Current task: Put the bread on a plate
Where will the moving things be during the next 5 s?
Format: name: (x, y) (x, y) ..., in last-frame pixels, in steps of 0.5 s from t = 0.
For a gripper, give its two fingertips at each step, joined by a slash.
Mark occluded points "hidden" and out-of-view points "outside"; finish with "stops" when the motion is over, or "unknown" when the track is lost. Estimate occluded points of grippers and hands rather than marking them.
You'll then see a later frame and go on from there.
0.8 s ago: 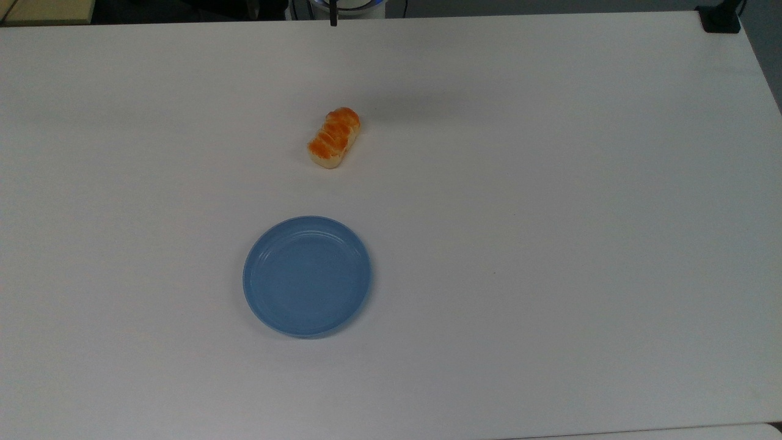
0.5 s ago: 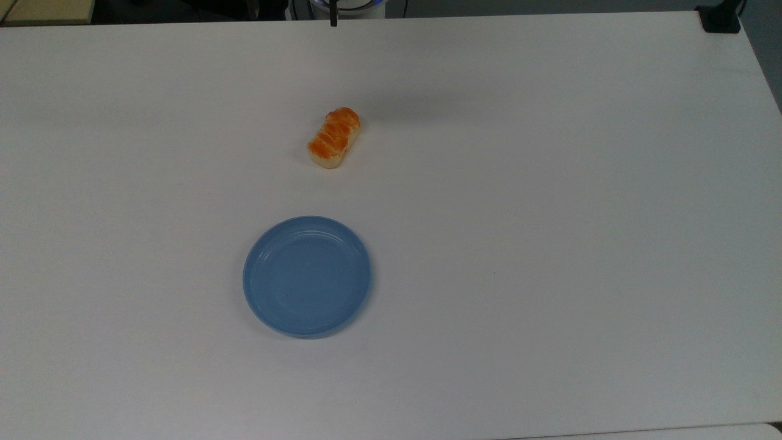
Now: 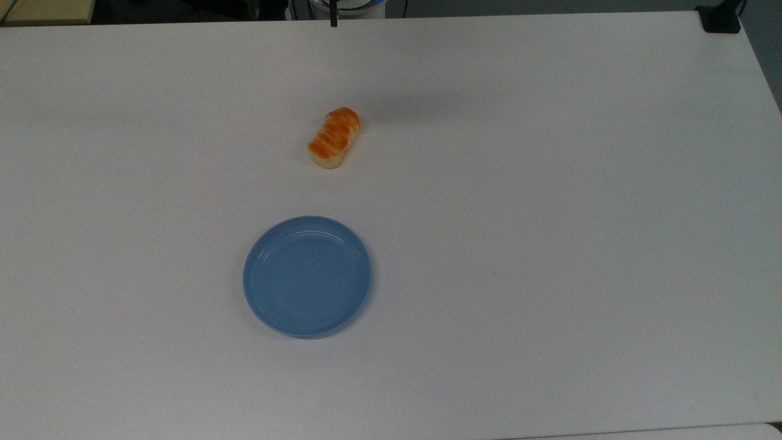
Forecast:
black two-finger gripper: (254, 18)/(334, 26) (255, 19)/(334, 27) (259, 23)/(336, 30) (261, 24)/(338, 32) (262, 25)/(338, 32) (261, 26)/(338, 33) (259, 25)/(336, 33) (253, 21)/(330, 30) (306, 51)/(372, 68) (330, 85)/(386, 106) (321, 107)/(371, 130)

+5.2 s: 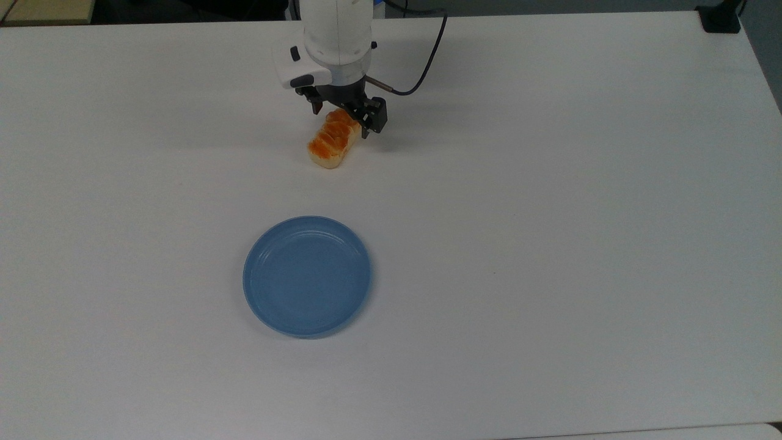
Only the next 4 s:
orange-topped bread roll: (335, 137) (334, 137) (324, 138) (299, 166) (282, 227) (289, 254) stops
black two-finger gripper: (316, 114)/(364, 137) (311, 120)/(357, 142) (312, 133)/(337, 148) (288, 159)/(311, 176) (270, 219)/(294, 235) (276, 243)/(305, 259) (261, 223)/(309, 247) outside outside

